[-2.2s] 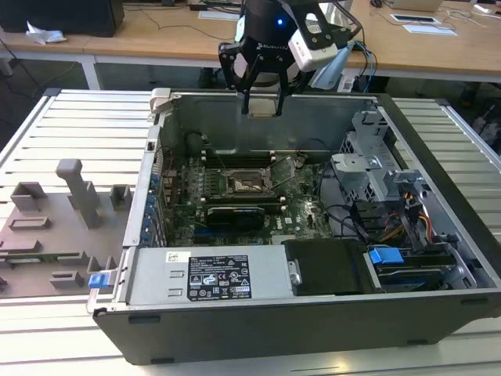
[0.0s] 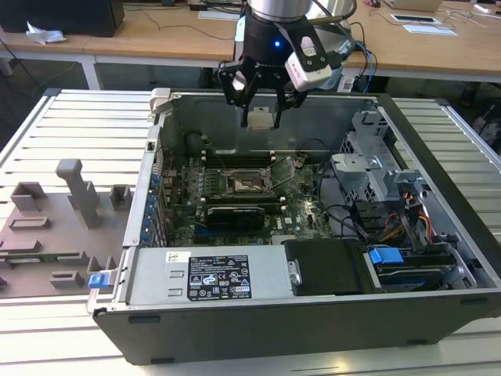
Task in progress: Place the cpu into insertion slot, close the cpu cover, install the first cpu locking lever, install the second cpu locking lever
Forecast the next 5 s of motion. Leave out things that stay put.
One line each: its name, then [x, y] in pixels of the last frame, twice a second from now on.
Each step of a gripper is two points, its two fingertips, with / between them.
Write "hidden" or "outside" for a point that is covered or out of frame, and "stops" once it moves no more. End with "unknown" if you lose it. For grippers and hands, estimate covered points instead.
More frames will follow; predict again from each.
silver square CPU: [261, 121] [260, 124] [260, 126] [260, 129] [259, 131] [259, 132] [259, 134] [259, 135] [259, 136] stops
gripper: [273, 128]/[246, 127] [273, 131]/[246, 130] [272, 133]/[246, 132] [272, 136]/[246, 135] [272, 137]/[246, 136] [271, 139]/[246, 138] [271, 140]/[246, 139] [271, 141]/[246, 140] [271, 142]/[245, 141] stops

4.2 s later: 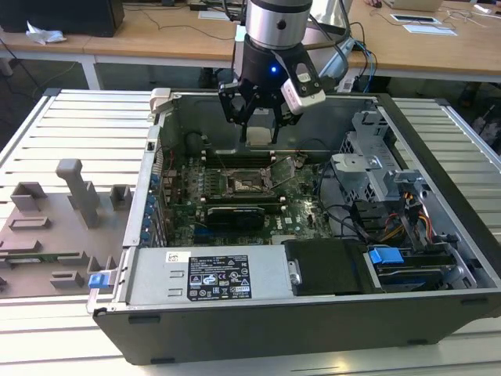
silver square CPU: [258, 136] [258, 138] [258, 140] [258, 142] [258, 144] [258, 146] [258, 148] [257, 152] [257, 156] stops
gripper: [271, 142]/[245, 142] [271, 144]/[245, 144] [270, 146]/[245, 145] [270, 148]/[245, 147] [270, 149]/[245, 149] [270, 151]/[245, 151] [269, 155]/[245, 154] [269, 158]/[245, 158] [268, 161]/[244, 161] stops

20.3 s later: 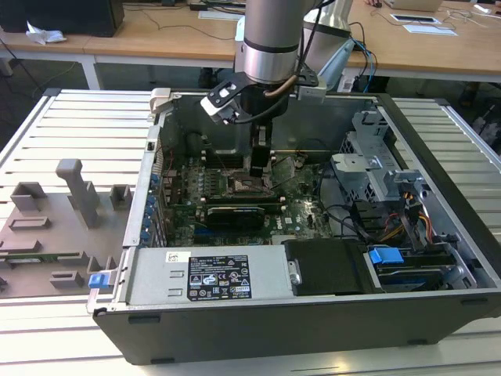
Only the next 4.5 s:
silver square CPU: [256, 163] [255, 164] [254, 166] [254, 167] [253, 169] [252, 172] [250, 175] stops
gripper: [256, 176]/[256, 160] [258, 176]/[256, 160] [256, 177]/[254, 161] [255, 179]/[253, 163] [254, 182]/[252, 166] [253, 184]/[251, 168] [249, 189]/[247, 173] stops

